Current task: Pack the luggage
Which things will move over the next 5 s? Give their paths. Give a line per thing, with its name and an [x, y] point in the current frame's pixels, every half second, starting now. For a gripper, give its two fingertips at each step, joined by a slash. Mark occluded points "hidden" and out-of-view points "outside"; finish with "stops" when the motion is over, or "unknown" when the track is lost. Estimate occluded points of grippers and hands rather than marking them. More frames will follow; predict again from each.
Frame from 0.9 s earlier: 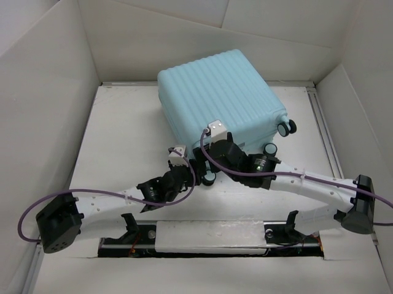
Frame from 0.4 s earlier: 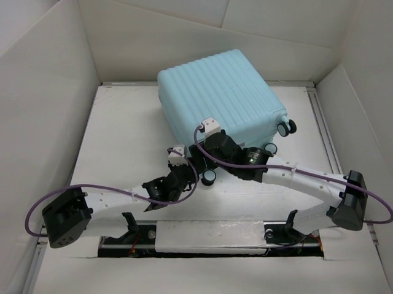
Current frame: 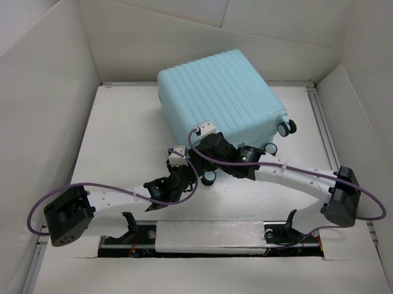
robot's left gripper: [185, 166]/[195, 166] [188, 165]/[200, 166] [195, 164]/[202, 165] [194, 162]/[196, 163] [187, 162]/[191, 162] [197, 165]/[208, 168] [201, 164]/[205, 165] [190, 159]/[192, 159] [190, 159]/[193, 159] [199, 168]/[211, 173] [202, 165]/[206, 166]
robot's right gripper: [196, 164]/[214, 153] [198, 161]/[214, 153] [199, 160]/[210, 154] [199, 160]/[210, 154] [203, 160]/[214, 155] [203, 161]/[214, 156] [202, 162]/[212, 157] [203, 162]/[213, 158] [207, 164]/[217, 159] stops

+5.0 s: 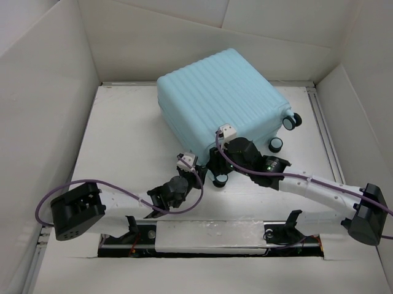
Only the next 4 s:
robot's left gripper: [202, 165]/[206, 166] [203, 164]/[205, 165] [184, 154]/[186, 154] [202, 165]/[214, 171] [205, 164]/[209, 165] [203, 165]/[205, 165] [190, 158]/[191, 158] [161, 155]/[180, 149] [155, 157]/[172, 153]
robot's right gripper: [206, 165]/[215, 160] [205, 164]/[214, 160] [206, 165]/[215, 160] [206, 165]/[215, 160] [206, 165]/[215, 160] [204, 165]/[214, 160] [207, 169]/[217, 164] [203, 172]/[215, 164] [216, 159]/[235, 144]

